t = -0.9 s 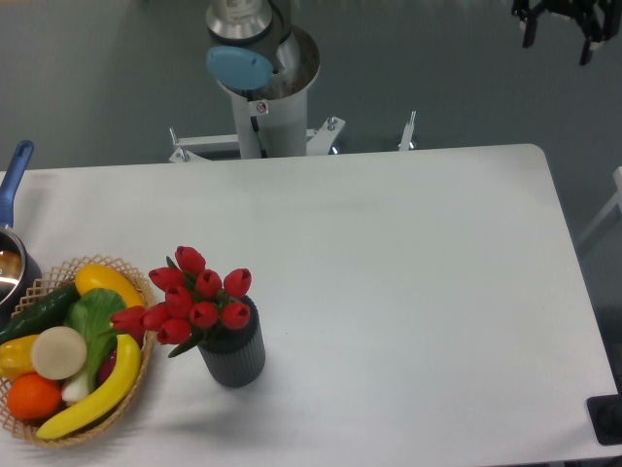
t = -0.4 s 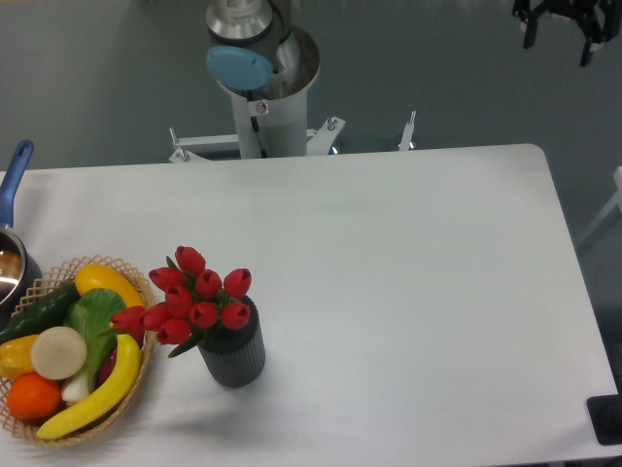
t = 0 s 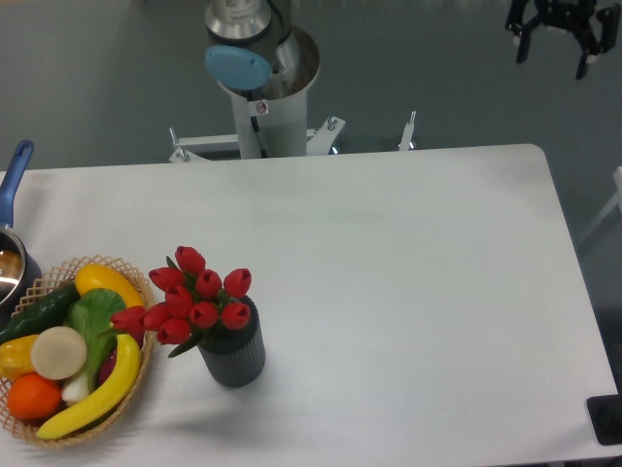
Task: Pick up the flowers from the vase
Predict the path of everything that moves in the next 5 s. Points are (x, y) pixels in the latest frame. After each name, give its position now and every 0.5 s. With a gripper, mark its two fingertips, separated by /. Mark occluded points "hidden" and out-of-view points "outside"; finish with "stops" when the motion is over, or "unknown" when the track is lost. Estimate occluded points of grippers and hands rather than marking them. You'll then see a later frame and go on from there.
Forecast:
gripper: (580, 74)/(524, 59) (549, 110)/(488, 97) (489, 179)/(429, 162) (431, 214)/(372, 187) (373, 239)/(319, 205) (315, 256)/(271, 218) (282, 279)/(243, 236) (268, 315)/(233, 269) (251, 325)/(218, 276) (238, 328)/(207, 278) (227, 330)/(203, 291)

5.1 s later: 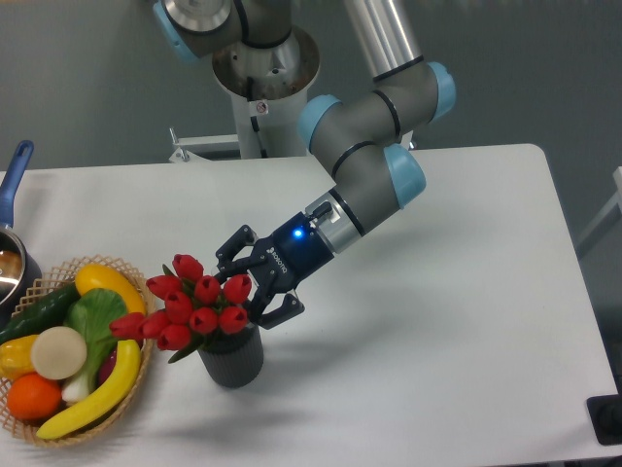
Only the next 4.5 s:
red tulip bouquet: (191, 310) (188, 311) (189, 310) (191, 306) (190, 291) (187, 275) (184, 263) (183, 250) (180, 227) (272, 217)
gripper: (225, 329)/(204, 293) (221, 326)/(204, 297) (217, 320)/(205, 300) (222, 318)/(210, 298) (218, 300)/(204, 279) (212, 285)/(197, 264) (212, 277)/(196, 255) (210, 266)/(193, 243) (205, 242)/(185, 217) (277, 234)/(253, 211)

